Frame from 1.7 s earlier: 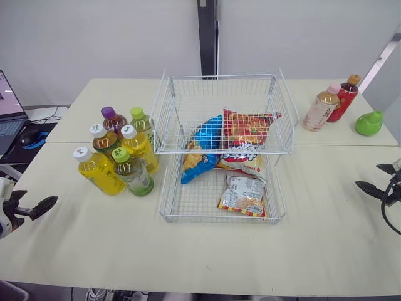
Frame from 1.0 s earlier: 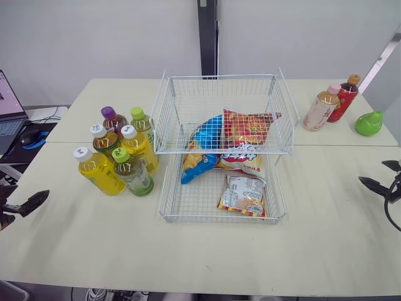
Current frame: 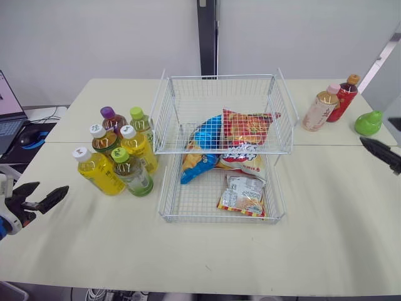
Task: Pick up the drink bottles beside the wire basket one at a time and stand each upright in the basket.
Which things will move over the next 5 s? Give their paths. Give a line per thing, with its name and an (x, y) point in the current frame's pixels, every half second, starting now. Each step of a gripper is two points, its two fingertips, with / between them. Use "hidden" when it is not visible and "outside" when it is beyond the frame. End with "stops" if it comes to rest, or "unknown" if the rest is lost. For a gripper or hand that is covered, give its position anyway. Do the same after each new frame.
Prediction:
yellow drink bottle with white cap: (101, 172) (99, 172) (98, 172) (98, 172) (98, 172) (98, 172) (95, 173) (70, 156) (99, 118) (144, 75) (193, 45)
amber tea bottle with dark green label and white cap: (111, 148) (108, 148) (107, 147) (107, 147) (107, 147) (107, 147) (107, 147) (108, 145) (106, 145) (104, 144) (102, 144)
red tea bottle with purple cap: (118, 129) (116, 128) (115, 127) (115, 127) (115, 127) (115, 127) (115, 127) (116, 125) (114, 124) (111, 124) (108, 124)
yellow drink bottle with white cap and barcode label: (140, 151) (137, 151) (137, 150) (137, 150) (137, 150) (137, 150) (137, 150) (138, 149) (136, 148) (134, 148) (132, 147)
left gripper: (40, 182)/(69, 186) (37, 185)/(66, 189) (43, 175)/(73, 179) (56, 154)/(86, 160) (68, 139)/(97, 146) (75, 145)/(98, 150) (72, 150)/(94, 152) (40, 122)/(67, 129) (74, 79)/(98, 86) (125, 35)/(144, 38) (185, 2)/(199, 4)
right gripper: (387, 119)/(360, 137) (306, 108)/(296, 150) (265, 106)/(263, 156) (252, 110)/(251, 158) (242, 113)/(241, 159) (242, 111)/(242, 155) (243, 109)/(242, 152) (241, 109)/(239, 150) (254, 105)/(251, 147) (272, 100)/(266, 144) (289, 97)/(279, 140)

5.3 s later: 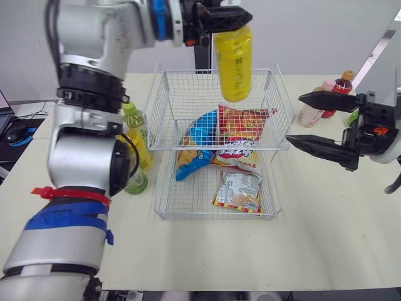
yellow drink bottle with white cap: (234, 56) (247, 68) (258, 70) stops
left gripper: (241, 8)/(253, 16) (254, 26)/(265, 36) (268, 27)/(279, 38) (257, 13)/(270, 22) (246, 0)/(261, 6) (143, 31)/(167, 49) (67, 69)/(95, 83) (26, 128)/(54, 133) (55, 121)/(86, 122) (75, 119)/(104, 124) (85, 120)/(104, 124)
right gripper: (298, 98)/(285, 137) (306, 90)/(288, 125) (314, 87)/(294, 120) (323, 84)/(300, 115) (332, 81)/(306, 111) (320, 85)/(299, 120) (274, 94)/(268, 136) (249, 106)/(248, 148) (245, 112)/(246, 156) (246, 114)/(246, 156) (248, 108)/(247, 150)

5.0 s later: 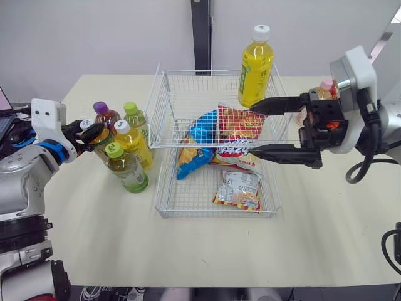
amber tea bottle with dark green label and white cap: (103, 144) (100, 147) (81, 140) (122, 89) (164, 39) (192, 44) (216, 63) (219, 67) stops
left gripper: (85, 120)/(104, 124) (80, 125)/(100, 127) (60, 108)/(81, 114) (102, 59)/(123, 62) (145, 10)/(164, 10) (182, 10)/(198, 14) (217, 22)/(229, 31) (220, 5)/(235, 12) (111, 2)/(139, 18) (35, 77)/(69, 87) (46, 96)/(78, 102)
right gripper: (248, 108)/(247, 150) (251, 105)/(248, 147) (256, 101)/(252, 141) (275, 98)/(266, 135) (293, 94)/(280, 129) (303, 90)/(286, 124) (310, 86)/(291, 118) (313, 83)/(292, 115) (291, 92)/(276, 128) (266, 101)/(256, 138) (258, 102)/(249, 139)

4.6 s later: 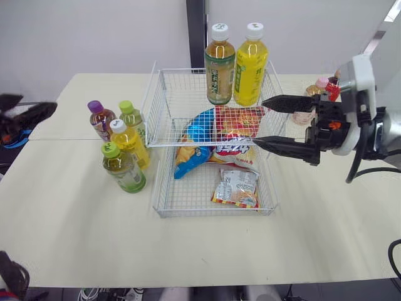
red tea bottle with purple cap: (106, 123) (109, 122) (111, 122) (110, 122) (102, 119) (81, 92) (117, 30) (154, 51) (184, 68) stops
left gripper: (23, 96)/(57, 104) (51, 96)/(83, 102) (77, 96)/(105, 101) (92, 98)/(113, 102) (93, 95)/(109, 98) (62, 60)/(83, 65) (89, 2)/(110, 4) (142, 15)/(160, 21) (182, 21)/(198, 32) (166, 6)/(186, 16) (132, 29)/(156, 40)
right gripper: (261, 103)/(253, 140) (258, 102)/(249, 139) (255, 101)/(246, 138) (256, 100)/(246, 137) (258, 99)/(246, 136) (263, 98)/(251, 135) (274, 99)/(261, 133) (279, 96)/(264, 130) (284, 95)/(267, 127) (287, 95)/(268, 127) (279, 99)/(264, 132)

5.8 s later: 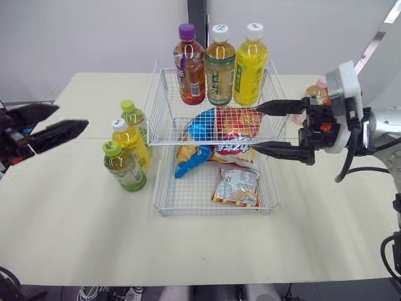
yellow drink bottle with white cap: (252, 70) (252, 70) (252, 70) (252, 70) (254, 70) (252, 69) (251, 68) (250, 68) (248, 67) (246, 67) (244, 68)
green tea bottle with lime cap and green-white label: (127, 167) (127, 167) (127, 167) (127, 167) (118, 158) (92, 85) (165, 64) (232, 73) (249, 81) stops
left gripper: (60, 107)/(88, 122) (70, 152)/(100, 163) (93, 135)/(127, 141) (107, 143)/(130, 146) (95, 134)/(118, 138) (51, 38)/(77, 46) (146, 10)/(166, 20) (232, 24)/(245, 37) (225, 35)/(240, 51) (177, 37)/(198, 54) (129, 38)/(156, 58)
right gripper: (255, 108)/(250, 145) (236, 129)/(242, 171) (234, 128)/(239, 170) (235, 126)/(239, 168) (242, 118)/(244, 158) (260, 109)/(259, 149) (275, 106)/(268, 143) (289, 104)/(276, 138) (290, 105)/(277, 138) (282, 108)/(271, 143) (273, 111)/(264, 148)

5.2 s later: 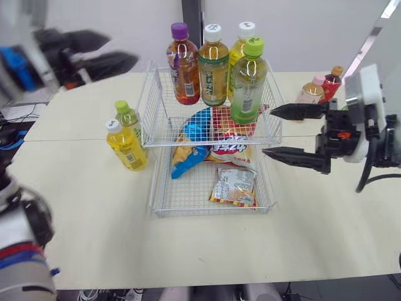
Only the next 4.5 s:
yellow drink bottle with white cap: (243, 68) (252, 69) (253, 69) (252, 69) (253, 69) (253, 68) (253, 68) (252, 68) stops
amber tea bottle with dark green label and white cap: (214, 69) (222, 70) (224, 70) (224, 70) (224, 70) (224, 70) (224, 70) (223, 69) stops
red tea bottle with purple cap: (184, 68) (193, 68) (194, 68) (194, 68) (194, 68) (194, 68) (194, 68) (193, 68) stops
green tea bottle with lime cap and green-white label: (248, 85) (257, 86) stops
yellow drink bottle with white cap and barcode label: (127, 147) (134, 144) (135, 143) (131, 141) (126, 137) (121, 133) (108, 75) (125, 48) (166, 64) (207, 81)
left gripper: (110, 39)/(139, 59) (79, 104)/(111, 114) (92, 120)/(125, 125) (98, 114)/(129, 118) (99, 107)/(125, 111) (99, 101)/(120, 104) (78, 39)/(100, 40) (97, 8)/(119, 10) (153, 21)/(171, 27) (209, 34)/(223, 45)
right gripper: (269, 112)/(262, 150) (247, 121)/(244, 159) (241, 121)/(238, 159) (242, 120)/(239, 158) (244, 117)/(241, 156) (247, 115)/(243, 154) (258, 112)/(252, 148) (266, 109)/(259, 144) (269, 108)/(261, 143) (273, 106)/(262, 141)

